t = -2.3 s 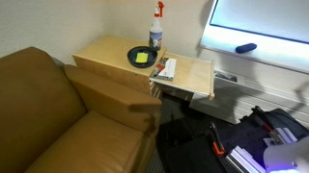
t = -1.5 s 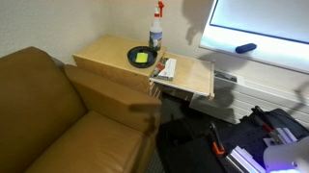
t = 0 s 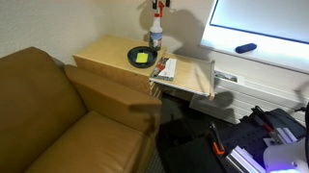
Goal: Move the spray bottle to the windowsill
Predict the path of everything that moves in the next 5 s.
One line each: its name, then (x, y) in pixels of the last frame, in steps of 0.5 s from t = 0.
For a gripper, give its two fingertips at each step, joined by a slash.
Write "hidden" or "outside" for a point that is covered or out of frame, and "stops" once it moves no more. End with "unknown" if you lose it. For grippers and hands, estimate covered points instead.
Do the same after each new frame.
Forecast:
black robot gripper: (154, 9)/(168, 7) outside outside outside outside outside outside outside (159, 1)/(174, 2) (153, 5)/(168, 7) (149, 8)/(163, 9)

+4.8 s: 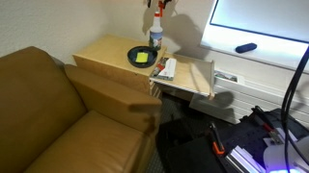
white spray bottle with red trigger: (156, 28) (156, 28) (159, 29) (161, 30) (164, 28) (180, 11) (204, 3) (224, 2) (236, 5) (237, 16) (237, 24)
black robot gripper: (149, 7)/(164, 9) (149, 9)/(163, 10) (153, 9)/(164, 10) (158, 9)/(165, 10) (162, 10)/(166, 10) outside outside outside outside outside (246, 2)/(251, 3)

